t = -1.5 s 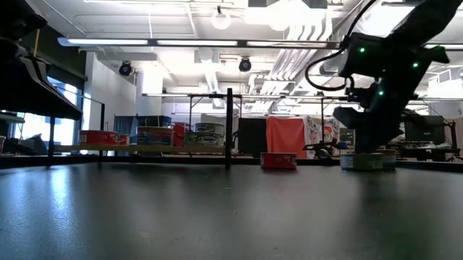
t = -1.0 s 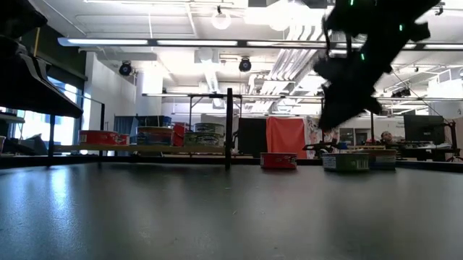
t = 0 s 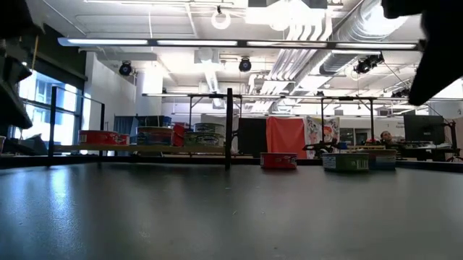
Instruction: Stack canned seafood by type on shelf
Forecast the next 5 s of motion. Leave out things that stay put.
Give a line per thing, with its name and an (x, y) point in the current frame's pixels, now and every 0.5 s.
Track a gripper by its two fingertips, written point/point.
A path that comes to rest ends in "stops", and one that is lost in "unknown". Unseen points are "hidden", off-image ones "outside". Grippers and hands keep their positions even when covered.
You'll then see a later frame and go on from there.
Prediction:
blue salmon can: hidden hidden hidden (3, 159) (14, 160) (14, 160) (21, 160) (38, 160) (42, 144) (93, 97) (120, 91)
left gripper: (26, 128)/(31, 123) outside outside outside outside outside outside outside (6, 126)/(10, 119) (69, 84)/(81, 77) (115, 85)/(122, 80)
right gripper: (409, 102)/(415, 105) (293, 89)/(301, 100) (176, 76)/(187, 94) (163, 53)/(174, 71) (162, 41)/(173, 59) (163, 48)/(173, 65) (163, 54)/(174, 69) (163, 58)/(174, 73) (163, 58)/(174, 73) (164, 63)/(175, 77) (165, 66)/(176, 80)

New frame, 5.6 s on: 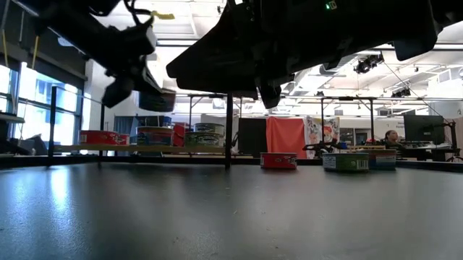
blue salmon can: (157, 100) (167, 105) (163, 121) (160, 118) (157, 120) stops
left gripper: (156, 97)/(163, 92) (169, 102)/(174, 99) (166, 116)/(170, 113) (164, 110)/(168, 108) (161, 114)/(165, 111) (160, 116)/(164, 114) (170, 75)/(173, 72) (157, 62)/(160, 57) (141, 88)/(145, 82) (141, 94)/(145, 86) (130, 74)/(136, 64)
right gripper: (166, 70)/(177, 84) (166, 71)/(177, 84) (166, 71)/(177, 84) (166, 71)/(177, 85) (167, 73)/(178, 87) (168, 74)/(179, 89) (197, 44)/(204, 66) (331, 49)/(334, 58) outside outside outside

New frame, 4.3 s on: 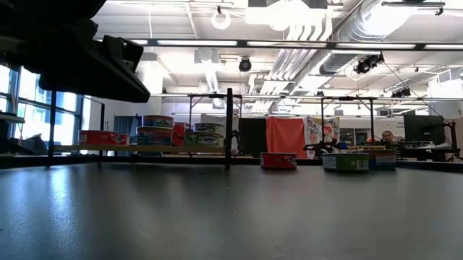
red tuna can: hidden hidden hidden (255, 167) (238, 166) (222, 165) (215, 165) (219, 162) (186, 130) (155, 86) (137, 74)
left gripper: (145, 102)/(149, 95) (134, 82)/(139, 73) (124, 62)/(130, 51) (123, 54)/(130, 41) (162, 95)/(170, 79) (200, 135)/(210, 116) (218, 159)/(227, 146) (217, 159)/(222, 150) (178, 128)/(182, 119) (148, 82)/(152, 74) (135, 69)/(140, 64)
right gripper: outside outside outside (242, 139)/(250, 142) (243, 94)/(249, 99) (243, 49)/(249, 55) (243, 31)/(248, 38) stops

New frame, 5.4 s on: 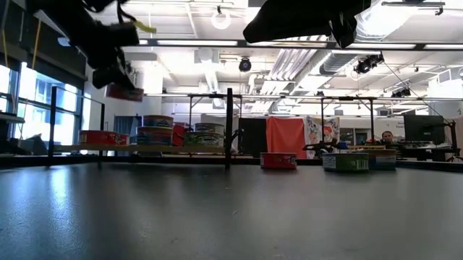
green tuna can: (346, 162) (346, 162) (346, 162) (346, 162) (346, 162) (346, 162) (346, 162) (346, 162) (339, 162) (287, 163) (188, 152)
red tuna can: (124, 93) (118, 108) (118, 120) (117, 127) stops
left gripper: (129, 90)/(135, 88) (125, 104)/(131, 103) (127, 116)/(131, 113) (125, 123)/(129, 122) (126, 117)/(130, 115) (143, 75)/(146, 72) (158, 66)/(161, 63) (187, 83)/(190, 80) (194, 88)/(197, 84) (157, 82)/(161, 78) (130, 97)/(139, 92)
right gripper: (243, 33)/(248, 40) (243, 33)/(248, 40) (243, 33)/(248, 40) (243, 33)/(248, 40) (243, 33)/(248, 40) (300, 37)/(304, 40) (333, 117)/(333, 113) (334, 159)/(334, 152) (323, 160)/(326, 154) (275, 156)/(280, 152) (179, 133)/(183, 129)

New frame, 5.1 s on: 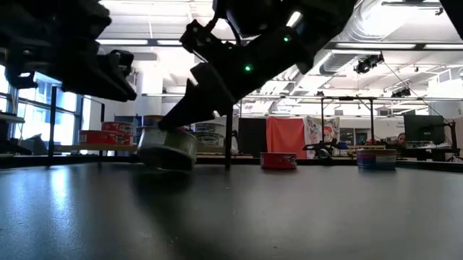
green tuna can: (167, 149) (164, 146) (164, 144) (162, 143) (160, 143) (159, 143) (164, 135) (187, 96) (190, 103) (202, 119) (203, 121)
left gripper: (126, 101)/(136, 96) (115, 106)/(136, 97) (131, 137)/(147, 115) (138, 148)/(148, 125) (139, 148)/(145, 127) (138, 150)/(145, 130) (136, 157)/(147, 140) (143, 157)/(152, 148) (133, 122)/(142, 116) (116, 92)/(124, 89) (116, 92)/(124, 90)
right gripper: (159, 127)/(163, 123) (156, 119)/(160, 116) (155, 114)/(158, 111) (149, 100)/(149, 96) (148, 104)/(148, 99) (164, 141)/(171, 132) (168, 136)/(175, 127) (189, 100)/(194, 93) (191, 107)/(197, 101) (203, 124)/(206, 118) (203, 125)/(206, 118)

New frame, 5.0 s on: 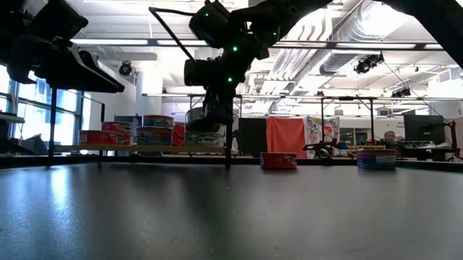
blue salmon can: (377, 160) (377, 160) (377, 160) (377, 160) (377, 160) (377, 160) (377, 160) (309, 160) (217, 159) (128, 158) (126, 158)
left gripper: (116, 92)/(124, 90) (116, 92)/(124, 90) (116, 93)/(124, 90) (114, 97)/(122, 95) (119, 94)/(126, 91) (125, 89)/(130, 85) (126, 90)/(130, 86) (121, 80)/(129, 76) (111, 83)/(126, 80) (94, 131)/(118, 118) (102, 157)/(124, 142)
right gripper: (203, 125)/(206, 118) (205, 126)/(203, 109) (202, 80)/(205, 78) (280, 131)/(284, 131) (302, 138)/(307, 137) (366, 146)/(376, 142) (380, 149)/(387, 148) (317, 146)/(322, 146) (229, 143)/(235, 143) (139, 142)/(145, 142) (124, 133)/(129, 134)

